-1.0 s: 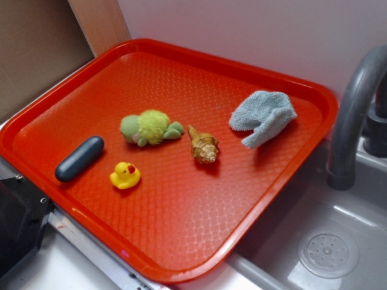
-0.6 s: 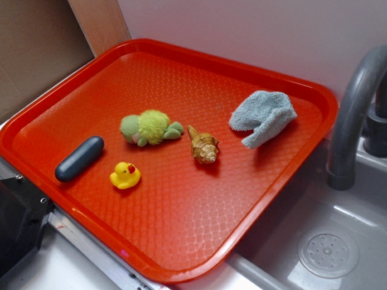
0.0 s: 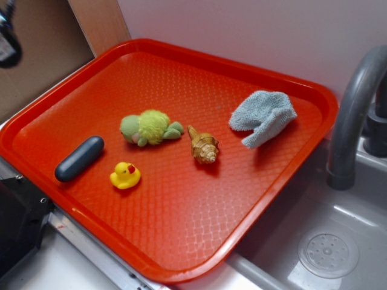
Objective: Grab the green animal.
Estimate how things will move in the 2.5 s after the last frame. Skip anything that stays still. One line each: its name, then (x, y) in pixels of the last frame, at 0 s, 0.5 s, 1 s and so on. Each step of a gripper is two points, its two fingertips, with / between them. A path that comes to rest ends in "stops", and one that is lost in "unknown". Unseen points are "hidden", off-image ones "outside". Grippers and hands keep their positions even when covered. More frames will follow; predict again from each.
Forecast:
robot's right gripper: (43, 40)/(52, 61) (133, 71)/(139, 102) (164, 103)/(169, 135) (174, 121)/(176, 154) (175, 127)/(175, 154) (166, 113)/(169, 139)

